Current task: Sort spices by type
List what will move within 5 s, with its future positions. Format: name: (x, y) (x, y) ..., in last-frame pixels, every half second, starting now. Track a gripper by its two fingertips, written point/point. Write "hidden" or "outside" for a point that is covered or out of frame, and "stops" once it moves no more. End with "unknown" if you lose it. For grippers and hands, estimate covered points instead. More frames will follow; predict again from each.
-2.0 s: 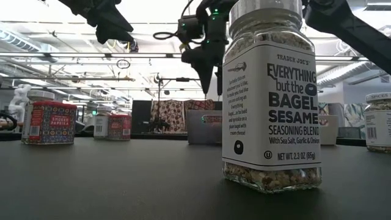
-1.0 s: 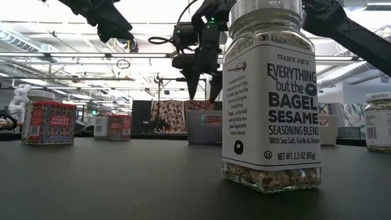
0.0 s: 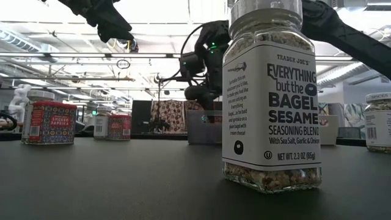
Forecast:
red smoked paprika tin: hidden hidden hidden (211, 126) (211, 126) (210, 119) (205, 80) (200, 40) (196, 8) (195, 4) (193, 2)
right gripper: (211, 123)/(229, 122) (211, 123)/(227, 122) (209, 124)/(225, 123) (203, 125)/(219, 125) (202, 126)/(217, 126) (201, 122)/(215, 122) (197, 83)/(210, 84) (193, 44)/(206, 45) (189, 11)/(202, 13) (187, 5)/(203, 7) (186, 1)/(202, 3)

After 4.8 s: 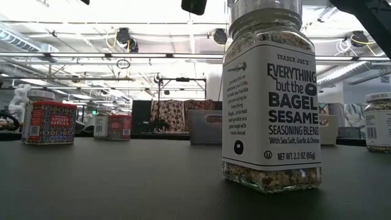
red smoked paprika tin: (194, 2) (193, 1) (197, 1) (199, 1) (213, 1) (202, 31) (202, 71) (213, 92) (214, 106) (215, 119) hidden
left gripper: outside outside outside outside outside (185, 43)/(181, 47) (201, 65)/(196, 68) (213, 87)/(208, 89) (216, 100)/(210, 102) (218, 113)/(213, 114) (188, 102)/(184, 102)

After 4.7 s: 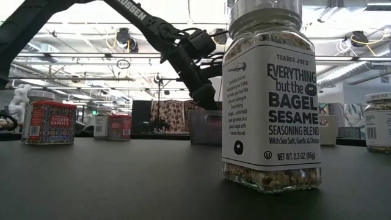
left gripper: (219, 119)/(214, 119) (167, 91)/(164, 90) (114, 63)/(115, 61) (82, 68)/(87, 66) (71, 87)/(78, 85) (71, 94)/(79, 92) (72, 100)/(79, 98) (75, 103)/(82, 101) (77, 103)/(86, 101) (70, 107)/(82, 103) (64, 114)/(73, 111)

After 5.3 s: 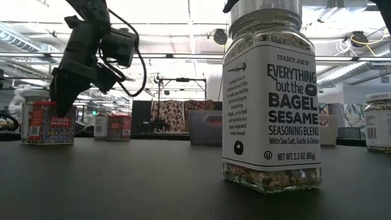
red smoked paprika tin: (52, 123) (50, 123) (109, 95) (169, 68) (205, 94) (213, 113) (215, 117) (215, 121) (213, 126) stops
left gripper: (60, 118)/(67, 114) (59, 119)/(65, 114) (115, 90)/(115, 88) (172, 60)/(166, 62) (208, 87)/(203, 88) (218, 107)/(213, 106) (222, 110)/(217, 109) (225, 105)/(219, 104) (216, 98)/(211, 97) (199, 102)/(196, 102) (202, 118)/(199, 117)

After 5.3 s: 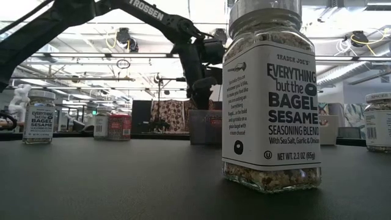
left gripper: (205, 121)/(201, 120) (203, 122)/(199, 121) (206, 123)/(202, 122) (203, 114)/(201, 112) (200, 113)/(198, 111) (199, 122)/(196, 120) (207, 122)/(204, 120) (210, 119)/(207, 117) (192, 81)/(190, 78) (151, 81)/(149, 79) (125, 98)/(125, 97)

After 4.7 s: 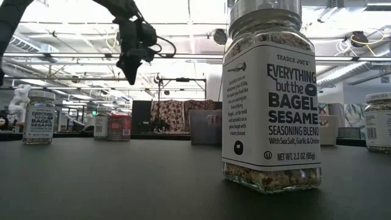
left gripper: (133, 86)/(131, 84) (120, 107)/(122, 106) (121, 109)/(124, 107) (122, 110)/(127, 109) (121, 110)/(128, 109) (121, 103)/(129, 103) (125, 91)/(133, 92) (120, 99)/(130, 100) (115, 107)/(127, 108) (112, 113)/(126, 112) (112, 117)/(125, 116)
right gripper: outside outside outside outside (228, 5)/(226, 18) (227, 5)/(224, 17) (225, 5)/(222, 17) (222, 8)/(219, 20) (218, 11)/(215, 24) stops

